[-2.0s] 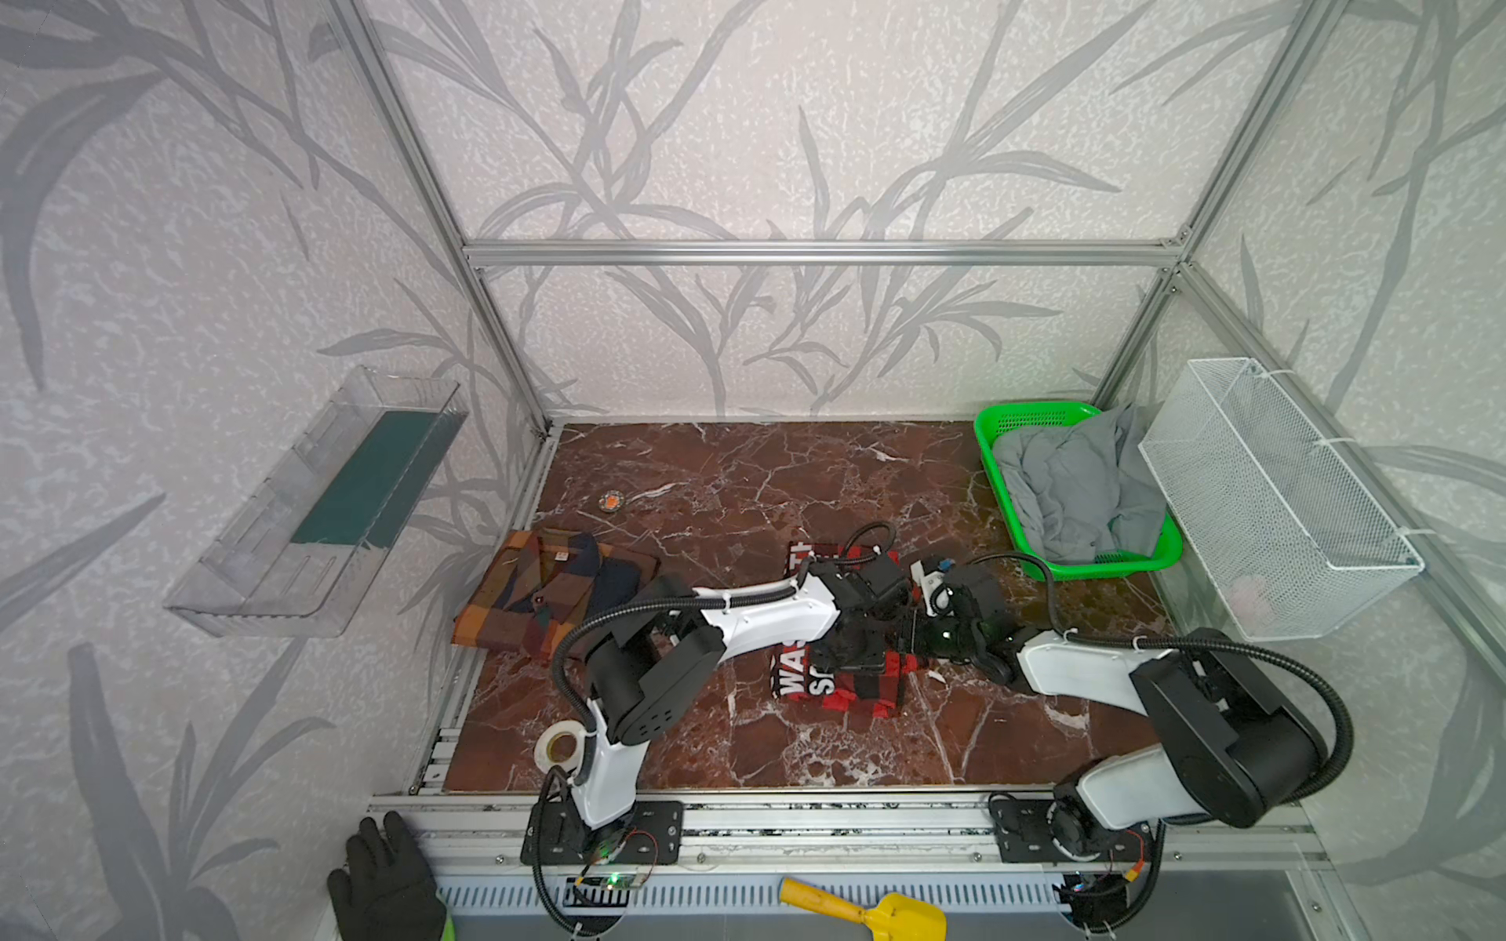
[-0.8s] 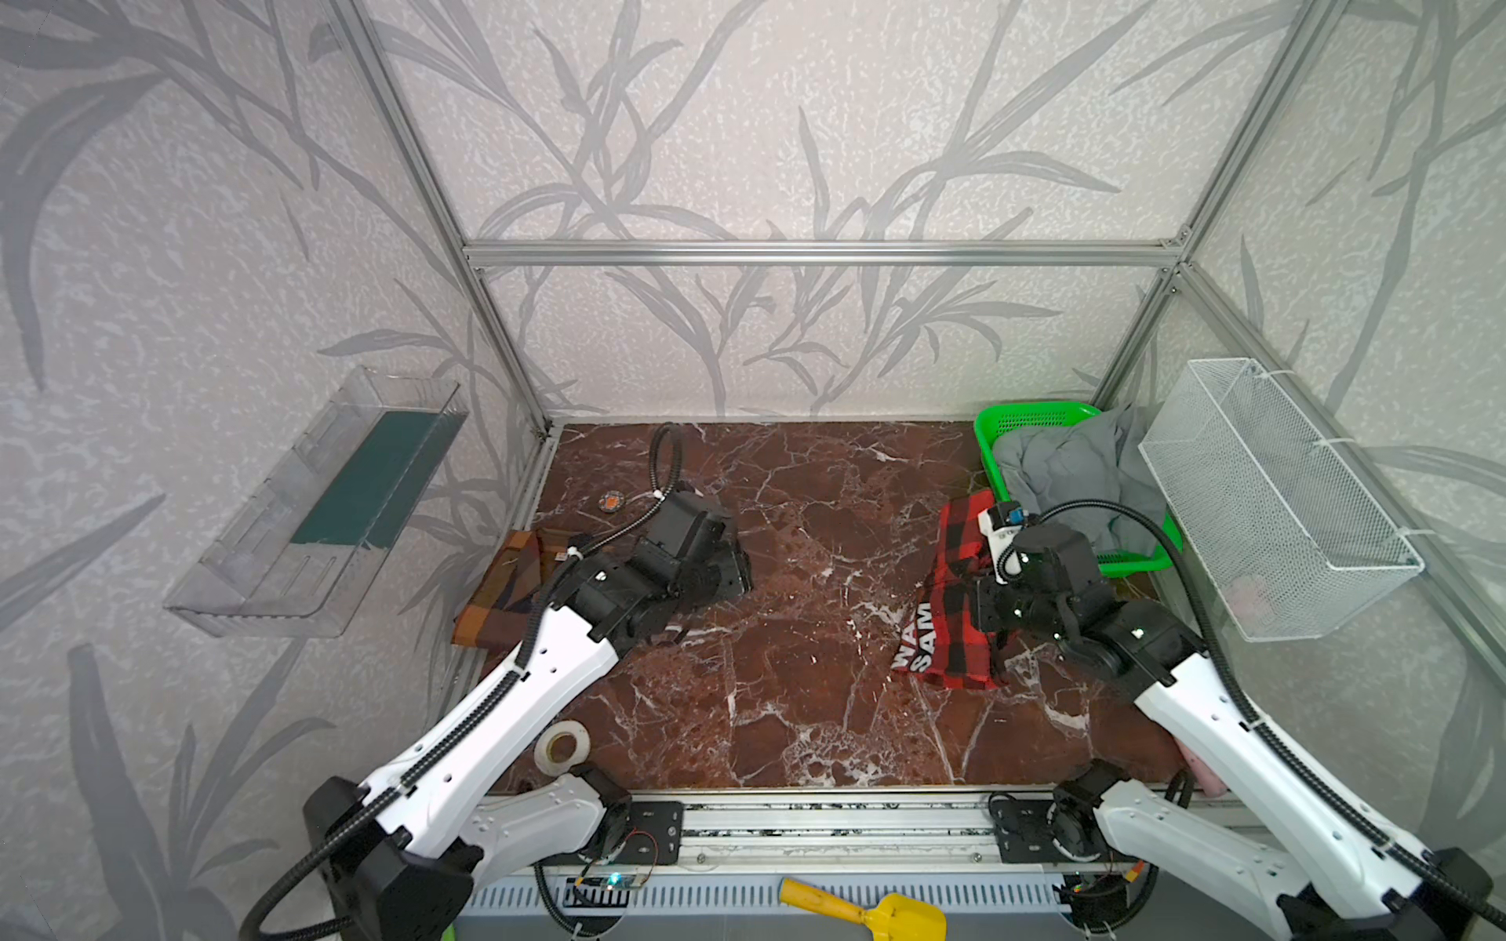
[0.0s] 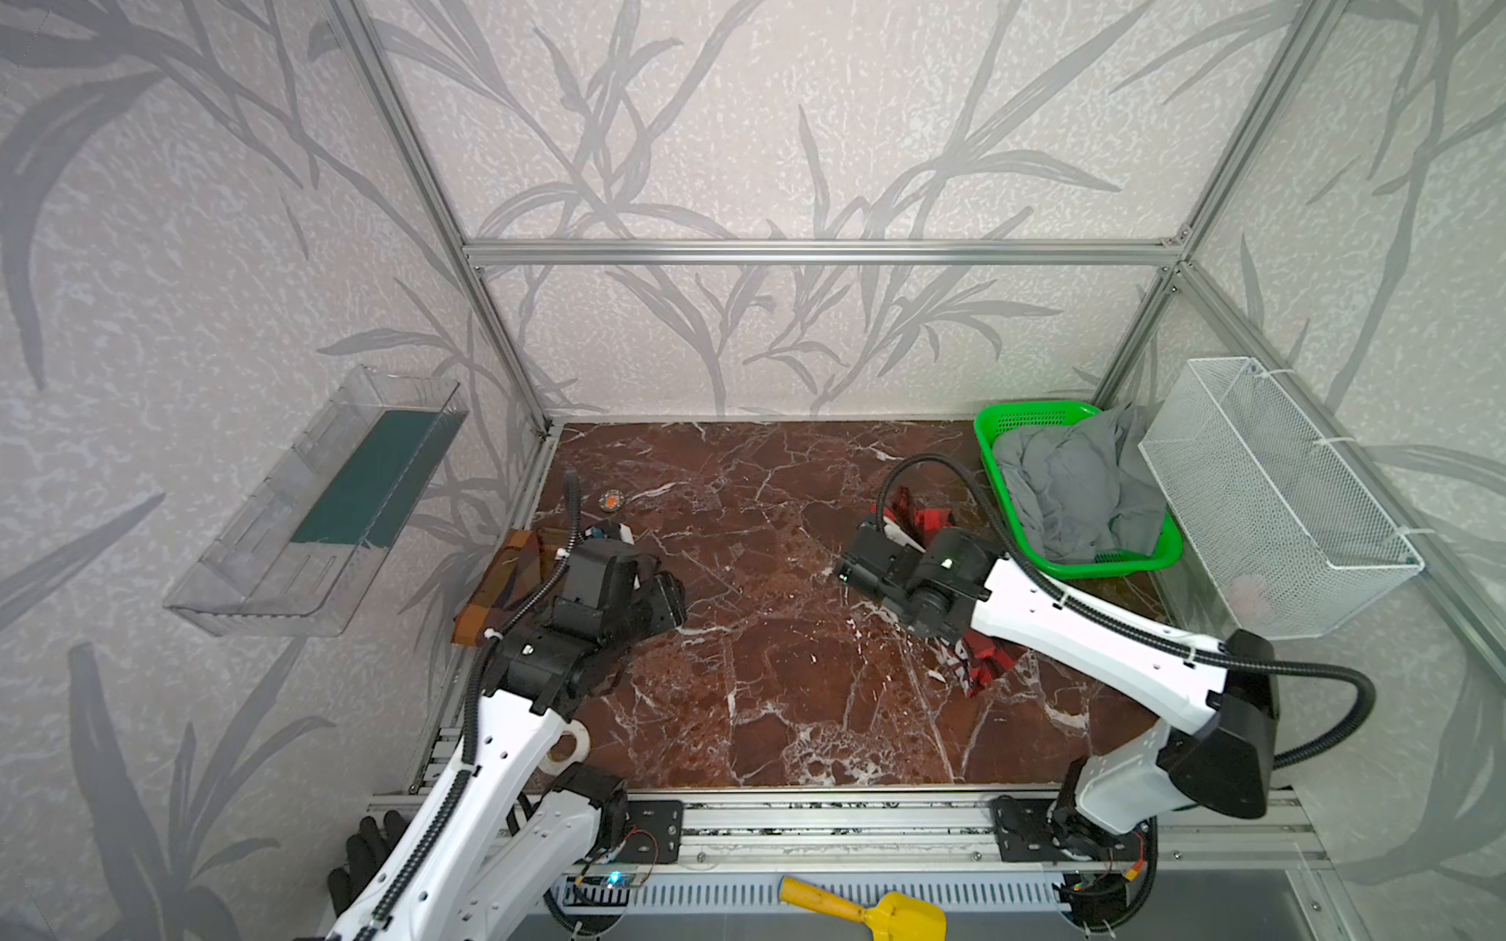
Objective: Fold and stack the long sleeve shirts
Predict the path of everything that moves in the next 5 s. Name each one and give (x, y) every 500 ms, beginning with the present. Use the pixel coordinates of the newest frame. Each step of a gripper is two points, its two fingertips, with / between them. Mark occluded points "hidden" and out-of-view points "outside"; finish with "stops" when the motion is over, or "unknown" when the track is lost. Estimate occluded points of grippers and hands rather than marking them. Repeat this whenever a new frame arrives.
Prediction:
red and black plaid shirt: (946, 588) (866, 645) (851, 678) (847, 699) (846, 703) (845, 708) (852, 706) (852, 666) (864, 630) (861, 640) (857, 641)
left gripper: (682, 621)/(678, 590) (668, 628)/(664, 598) (669, 628)/(665, 598) (673, 628)/(668, 598) (721, 675)/(719, 643) (769, 722)/(769, 689) (793, 727)/(793, 703) (840, 630)/(840, 605) (868, 543)/(866, 520) (807, 560)/(800, 532) (810, 661)/(810, 633)
right gripper: (847, 579)/(852, 565) (753, 689)/(755, 673) (732, 758)/(734, 738) (734, 814)/(734, 790) (820, 765)/(813, 740) (906, 715)/(892, 689) (920, 718)/(913, 696) (908, 750)/(906, 732) (838, 743)/(835, 722) (861, 713)/(854, 682) (911, 648)/(907, 623)

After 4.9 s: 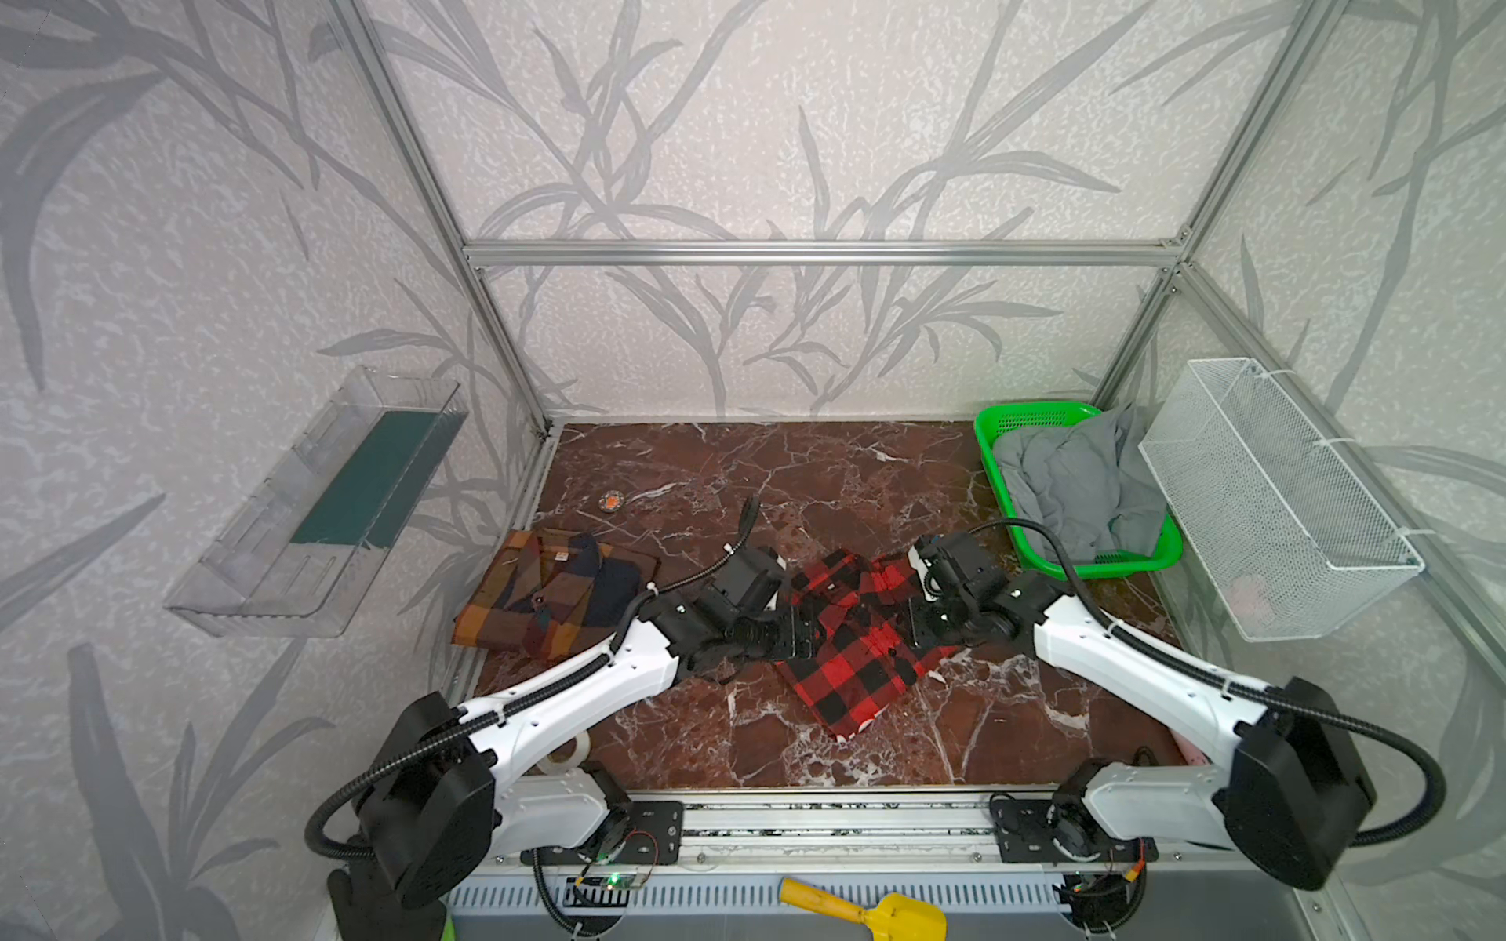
red and black plaid shirt: (861, 640) (840, 644) (828, 658) (826, 661) (826, 661) (828, 656) (778, 624) (727, 591) (653, 573) (597, 581) (565, 587)
left gripper: (812, 654)/(812, 626) (802, 689)/(800, 663) (776, 693)/(775, 661) (764, 709)/(764, 676) (776, 699)/(776, 673) (774, 692)/(774, 678) (728, 653)/(726, 639) (682, 614)/(678, 600) (612, 590)/(607, 576) (562, 589)/(559, 575) (538, 583)/(536, 569)
right gripper: (915, 642)/(911, 616) (896, 672)/(893, 648) (898, 687)/(897, 654) (901, 689)/(897, 656) (894, 687)/(892, 661) (892, 680)/(892, 666) (839, 655)/(839, 641) (787, 631)/(787, 617) (707, 621)/(707, 607) (645, 627)/(645, 613) (607, 631)/(607, 617)

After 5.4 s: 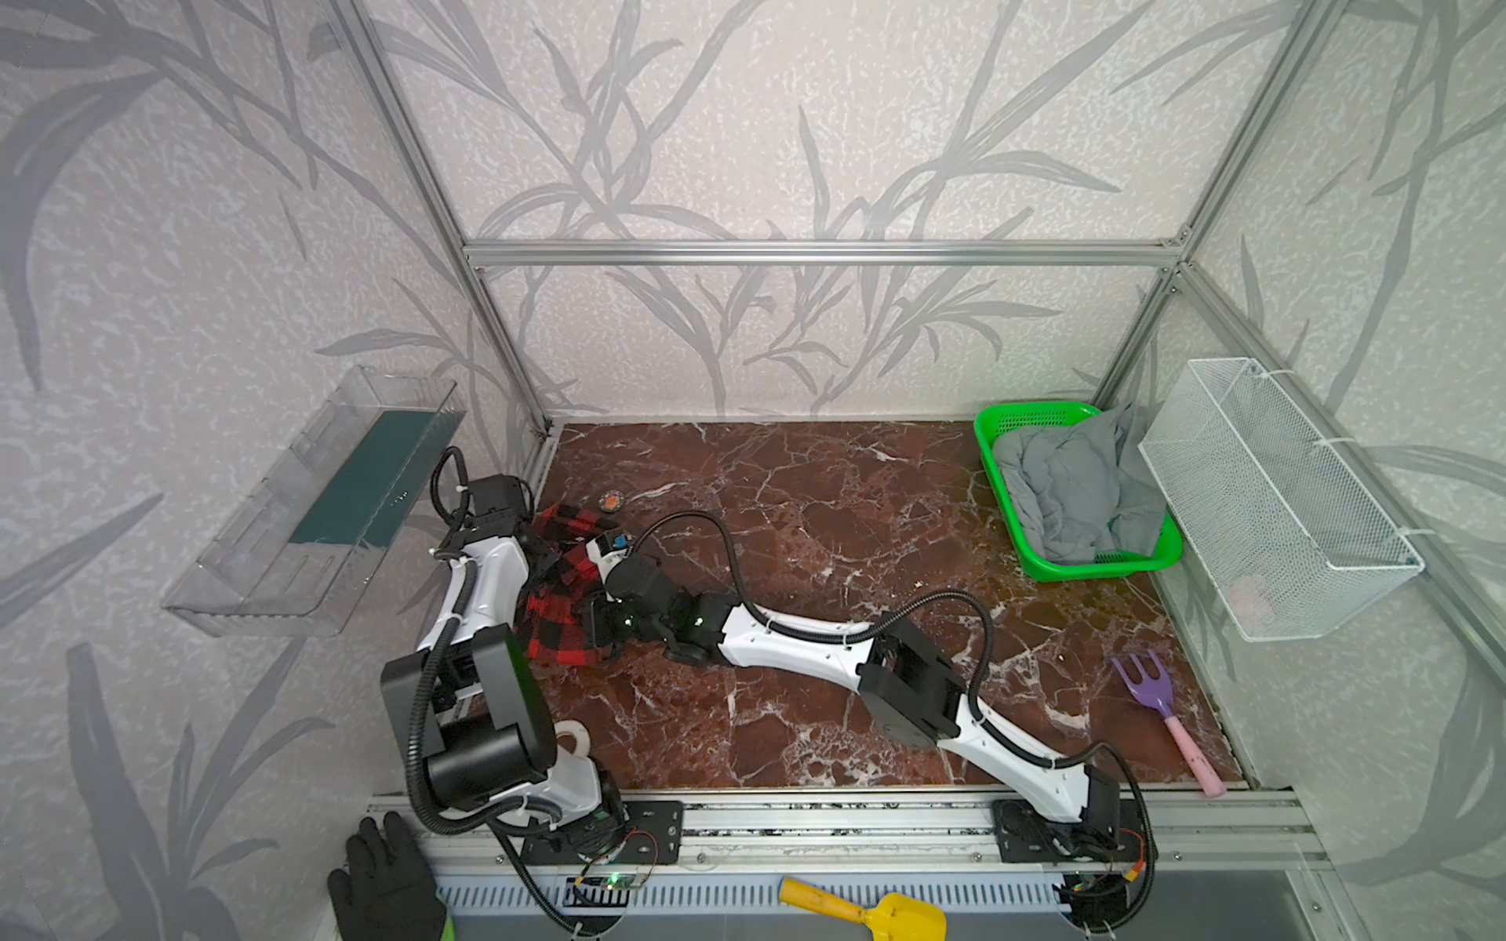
left gripper: (532, 572)/(530, 558) (550, 568)/(544, 552) (570, 554)/(559, 530) (587, 558)/(572, 526) (598, 558)/(580, 525) (615, 559)/(596, 530) (630, 569)/(615, 541) (643, 579)/(635, 551) (654, 586)/(652, 558) stops
right gripper: (588, 633)/(588, 619) (588, 635)/(588, 619) (592, 637)/(592, 617) (593, 638)/(593, 614) (597, 630)/(597, 601) (660, 577)/(650, 547) (850, 578)/(845, 549) (985, 590)/(984, 561) (987, 590)/(985, 563) (976, 579)/(973, 555) (974, 576)/(972, 553)

